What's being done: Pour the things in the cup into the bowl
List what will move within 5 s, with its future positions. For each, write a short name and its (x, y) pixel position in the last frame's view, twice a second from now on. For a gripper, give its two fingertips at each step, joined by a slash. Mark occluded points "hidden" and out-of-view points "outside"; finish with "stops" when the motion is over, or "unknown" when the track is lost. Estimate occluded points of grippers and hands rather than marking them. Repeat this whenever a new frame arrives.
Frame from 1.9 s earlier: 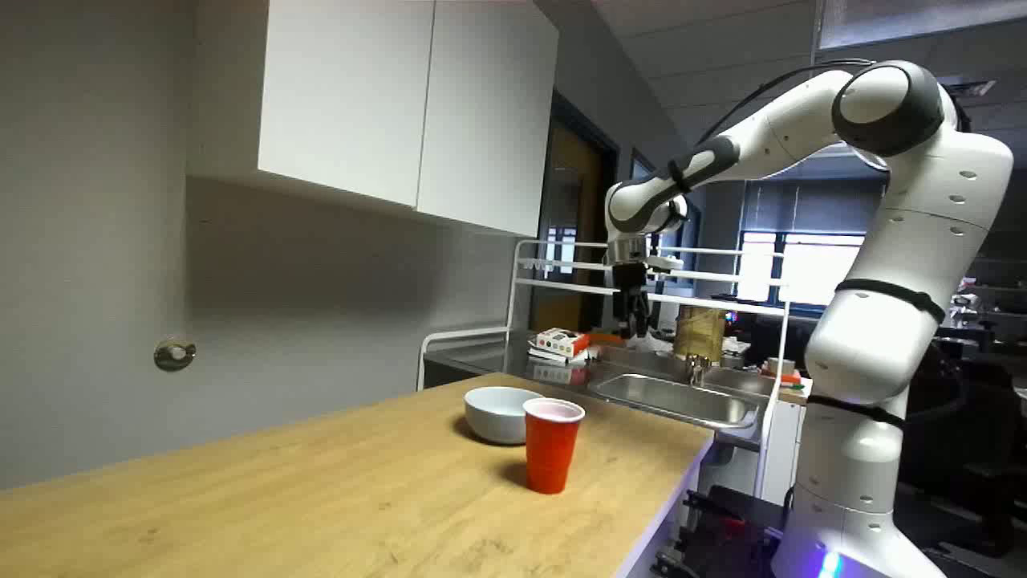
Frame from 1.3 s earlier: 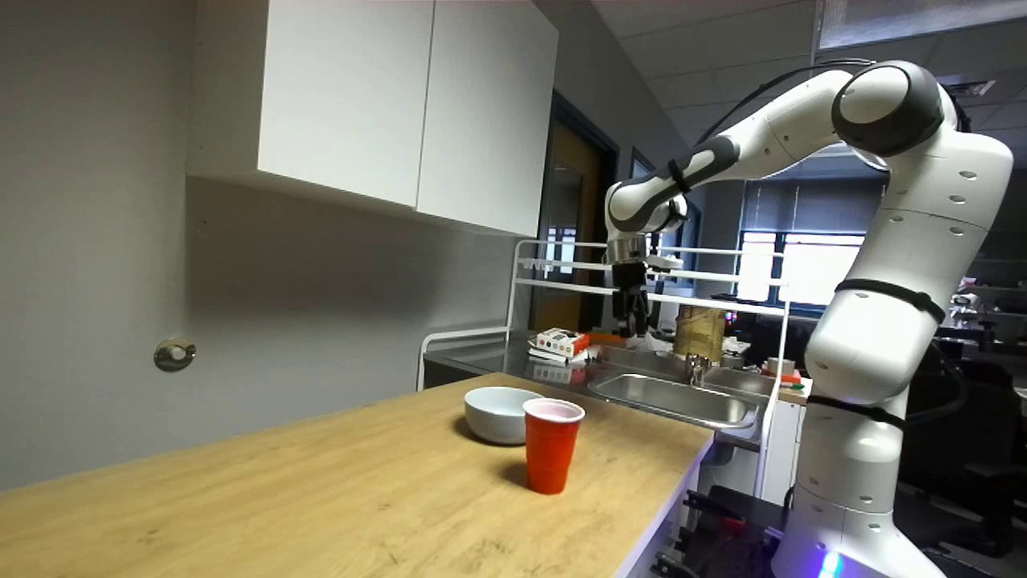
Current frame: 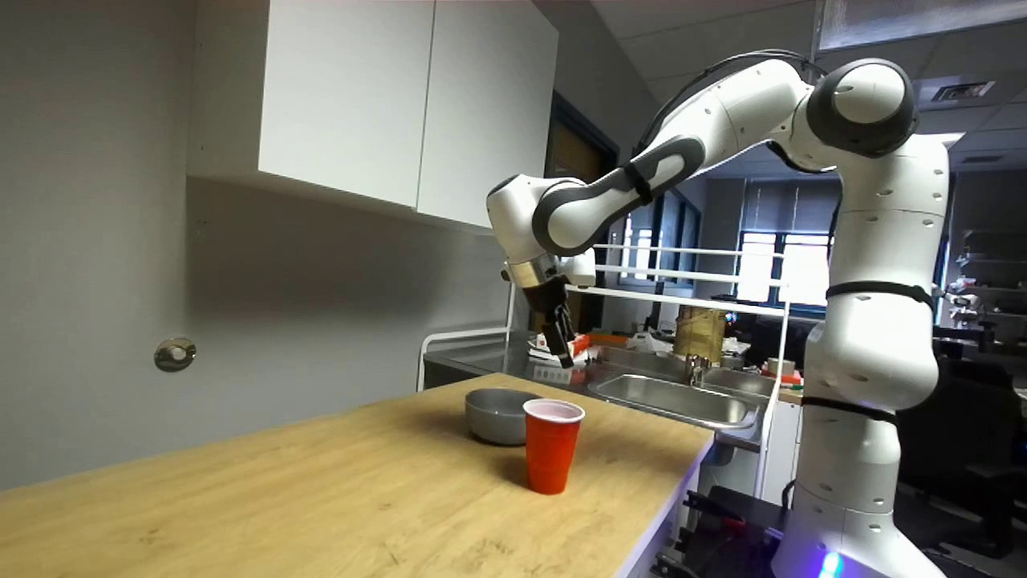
gripper: (570, 338)/(568, 361) (545, 335)/(551, 363) (522, 349)/(538, 372) (542, 369)/(565, 386) (559, 377)/(587, 394) (559, 397)/(595, 415) (556, 401)/(597, 418) (543, 406)/(583, 415) (548, 417)/(583, 421) (553, 420)/(570, 423) (552, 413)/(554, 413)

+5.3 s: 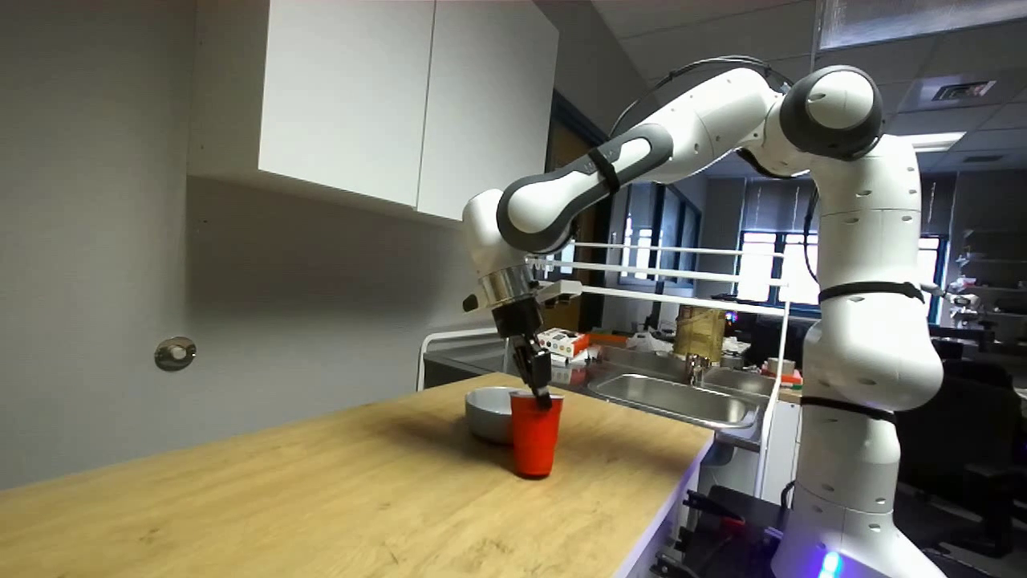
red plastic cup: (536, 433) (541, 421) (536, 398) (531, 374) (512, 344) (474, 351) (470, 355) (485, 352) (496, 356) (512, 376) (525, 371)
gripper: (545, 404)/(546, 405) (551, 393)/(552, 393) (552, 378)/(553, 378) (549, 348)/(551, 348) (532, 320)/(533, 320) (492, 327)/(494, 327) (485, 346)/(487, 346) (505, 340)/(507, 339) (514, 334)/(515, 333) (526, 354)/(526, 352) (534, 351)/(534, 349)

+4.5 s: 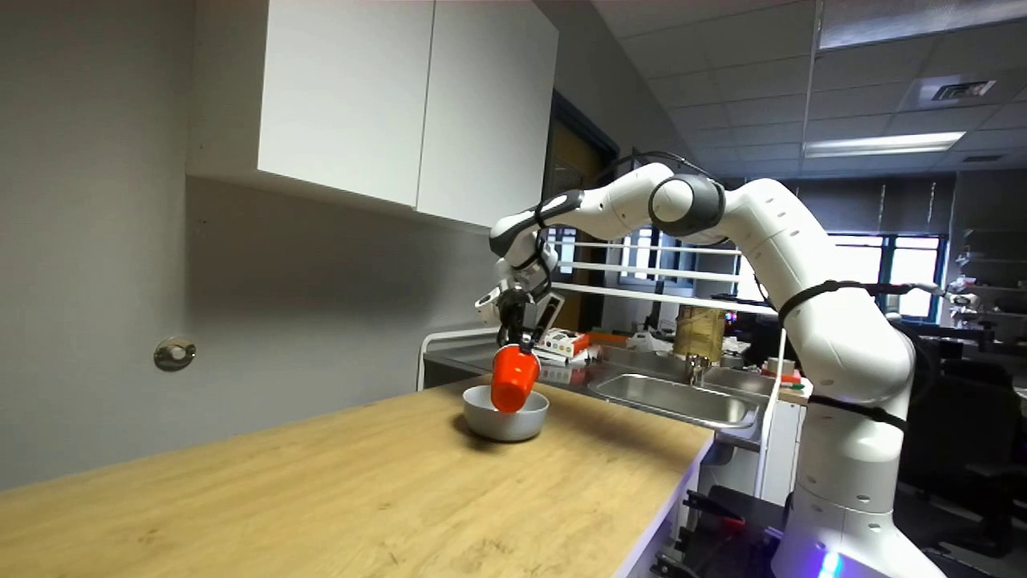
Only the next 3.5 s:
red plastic cup: (513, 377) (526, 371) (525, 361) (520, 349) (511, 333) (513, 331) (520, 325) (523, 323)
gripper: (526, 355)/(527, 353) (534, 350)/(535, 348) (536, 341)/(536, 339) (524, 329)/(524, 327) (513, 314)/(513, 312) (513, 314)/(513, 312) (522, 307)/(522, 305) (525, 306)/(525, 304)

